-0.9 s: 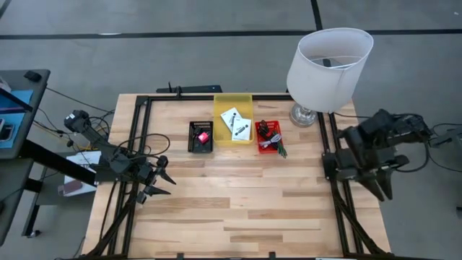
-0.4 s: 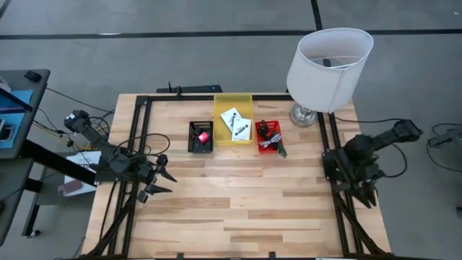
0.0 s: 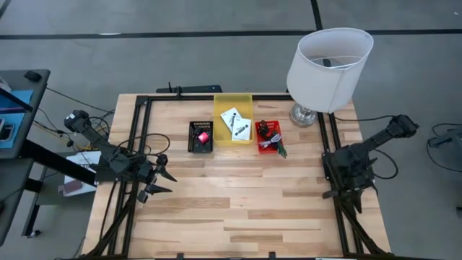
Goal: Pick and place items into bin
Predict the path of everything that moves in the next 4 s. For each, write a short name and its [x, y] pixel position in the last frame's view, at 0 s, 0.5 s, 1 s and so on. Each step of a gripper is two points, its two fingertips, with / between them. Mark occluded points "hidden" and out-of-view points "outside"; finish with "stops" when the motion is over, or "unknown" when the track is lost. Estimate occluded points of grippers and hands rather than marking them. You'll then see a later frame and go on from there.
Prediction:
robot's left gripper: [176, 182]/[172, 191] [167, 191]/[160, 200] [171, 182]/[166, 192] [174, 185]/[168, 194] stops

